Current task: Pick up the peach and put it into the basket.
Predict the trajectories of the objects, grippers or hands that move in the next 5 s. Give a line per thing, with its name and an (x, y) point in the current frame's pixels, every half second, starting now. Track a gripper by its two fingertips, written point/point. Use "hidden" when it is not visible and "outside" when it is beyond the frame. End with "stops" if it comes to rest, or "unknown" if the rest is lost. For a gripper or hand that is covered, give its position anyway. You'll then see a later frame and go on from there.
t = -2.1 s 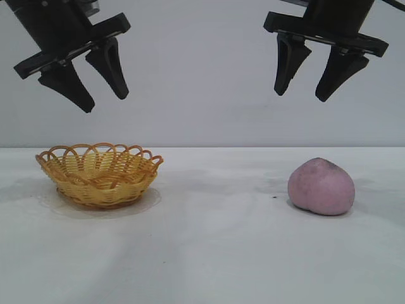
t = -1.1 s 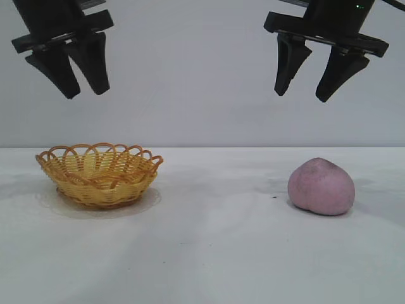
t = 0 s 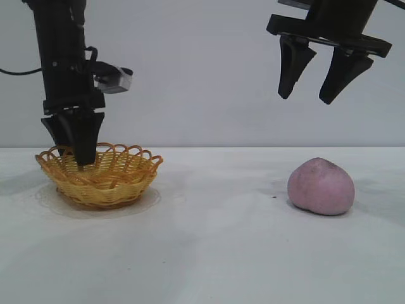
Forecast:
yellow wicker basket: (99, 175) (111, 168) (151, 117) (169, 142) (186, 167) (187, 182) stops
left gripper: (69, 163)/(86, 165) (74, 156)/(80, 157) (96, 110)/(103, 106) (106, 142)/(114, 137) (114, 173)/(126, 165) (105, 184)/(146, 159) (98, 131)/(146, 104) (1, 102)/(41, 110) outside outside outside

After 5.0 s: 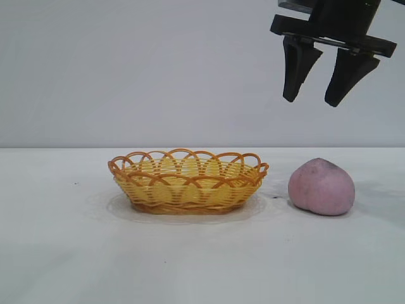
pink peach: (321, 187) (321, 187) (321, 187) (321, 187) (321, 187) (320, 173) (320, 144) (256, 89) (191, 136) (188, 174) (188, 175)
right gripper: (289, 101)/(333, 106) (290, 102)/(334, 106) (299, 99)/(342, 103) (307, 100)/(350, 105) (311, 121)/(353, 128) (311, 143)/(343, 147) (323, 123)/(335, 122) (261, 68)/(272, 68) (192, 113)/(211, 114) (172, 131)/(226, 139) (249, 92)/(298, 98)

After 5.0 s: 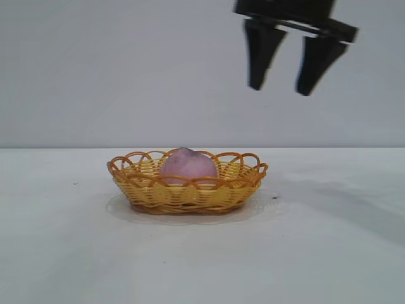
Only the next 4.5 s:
right gripper: (255, 89)/(304, 94) (362, 88)/(404, 93) outside outside outside outside outside outside outside outside

